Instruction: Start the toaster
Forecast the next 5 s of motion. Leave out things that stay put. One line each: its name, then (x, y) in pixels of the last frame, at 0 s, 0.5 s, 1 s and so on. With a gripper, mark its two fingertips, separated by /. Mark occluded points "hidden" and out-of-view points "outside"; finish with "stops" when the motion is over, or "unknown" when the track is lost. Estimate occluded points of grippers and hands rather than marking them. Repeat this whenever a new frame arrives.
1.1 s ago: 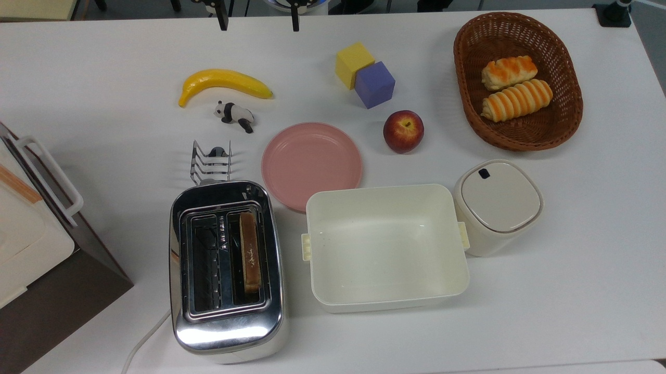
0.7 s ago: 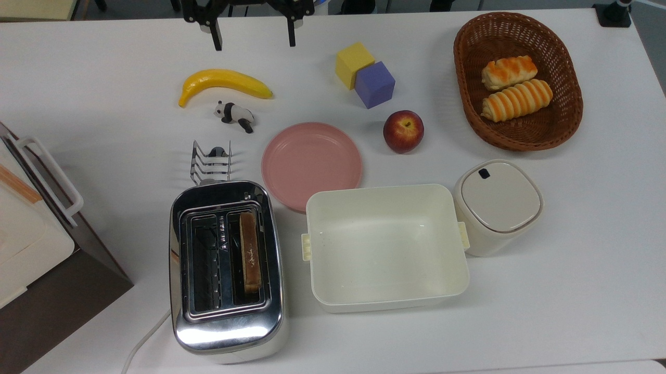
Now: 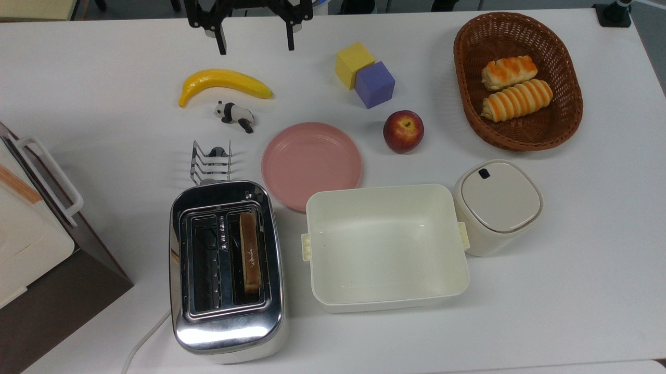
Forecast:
gripper: (226, 51)/(287, 47) (248, 59)/(262, 59) (249, 60)/(250, 60) (237, 107)/(238, 107) (220, 133)/(220, 133) (212, 150)/(213, 150) (203, 158)/(204, 158) (200, 173)/(200, 173) (200, 180)/(201, 180) (203, 181)/(204, 181) (206, 183)/(207, 183)

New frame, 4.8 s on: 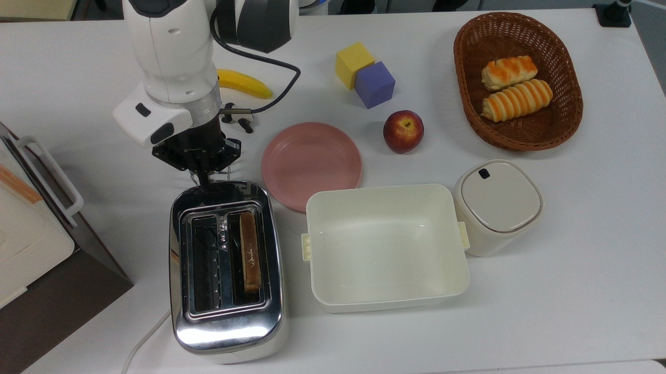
gripper: (206, 182)/(206, 182) (208, 188)/(209, 188) (212, 195)/(213, 195) (213, 198)/(214, 198) (213, 199)/(214, 199) (212, 198)/(213, 198) (204, 123)/(205, 123) (246, 33)/(246, 33) (285, 42)/(285, 42) (247, 41)/(293, 36) (215, 37)/(276, 31)

